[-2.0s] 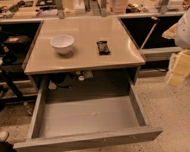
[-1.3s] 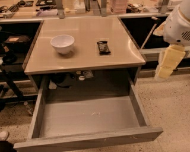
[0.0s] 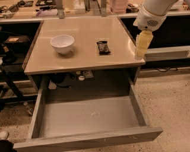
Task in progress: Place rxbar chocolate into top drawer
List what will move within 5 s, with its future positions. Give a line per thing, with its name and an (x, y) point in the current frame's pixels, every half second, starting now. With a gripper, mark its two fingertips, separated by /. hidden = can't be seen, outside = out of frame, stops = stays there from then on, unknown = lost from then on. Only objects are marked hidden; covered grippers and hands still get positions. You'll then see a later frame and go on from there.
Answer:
robot gripper with yellow fingers: (138, 58)/(134, 24) (130, 55)/(126, 23) (122, 50)/(119, 21) (113, 49)/(110, 20) (113, 49)/(110, 21) (110, 51)/(108, 24) (109, 53)/(106, 27) (107, 53)/(105, 28) (106, 54)/(104, 30) (105, 56)/(103, 31) (104, 56)/(103, 32)

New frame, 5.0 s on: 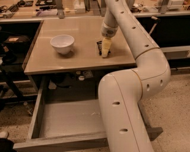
black rxbar chocolate bar: (103, 47) (103, 47) (103, 47) (103, 48) (103, 47) (102, 47) (103, 44) (106, 42) (107, 42) (113, 36) (115, 34)
robot gripper with yellow fingers: (104, 56)/(103, 32) (105, 57)/(104, 35) (106, 56)/(105, 39) (105, 54)/(105, 46) (104, 54)/(104, 46) (104, 53)/(104, 45) (104, 50)/(104, 42) (107, 48)/(107, 40) (108, 48)/(108, 40) (113, 43)/(114, 35) (115, 41)/(116, 33)

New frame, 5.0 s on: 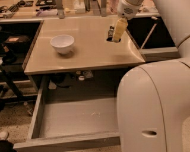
black rxbar chocolate bar: (115, 34) (113, 40) (108, 49) (105, 58) (102, 66) (98, 75) (95, 81) (93, 90) (92, 97) (90, 101) (86, 106)
robot gripper with yellow fingers: (115, 41)/(116, 33) (113, 47)/(114, 39) (108, 56)/(109, 48) (106, 66)/(107, 57) (102, 75)/(103, 65) (98, 83)/(99, 74) (95, 89)/(96, 80) (92, 97)/(94, 88) (90, 103)/(92, 96) (88, 107)/(91, 100) (84, 112)/(86, 105)

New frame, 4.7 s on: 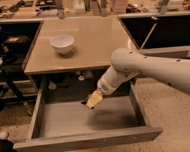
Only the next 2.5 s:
black rxbar chocolate bar: (90, 101) (83, 108) (81, 111) (81, 111) (82, 110) (86, 116)
robot gripper with yellow fingers: (88, 107)/(91, 100) (81, 114)/(84, 107) (79, 116)/(81, 110) (79, 116)/(81, 110) (80, 115)/(83, 109) (77, 118)/(86, 98)

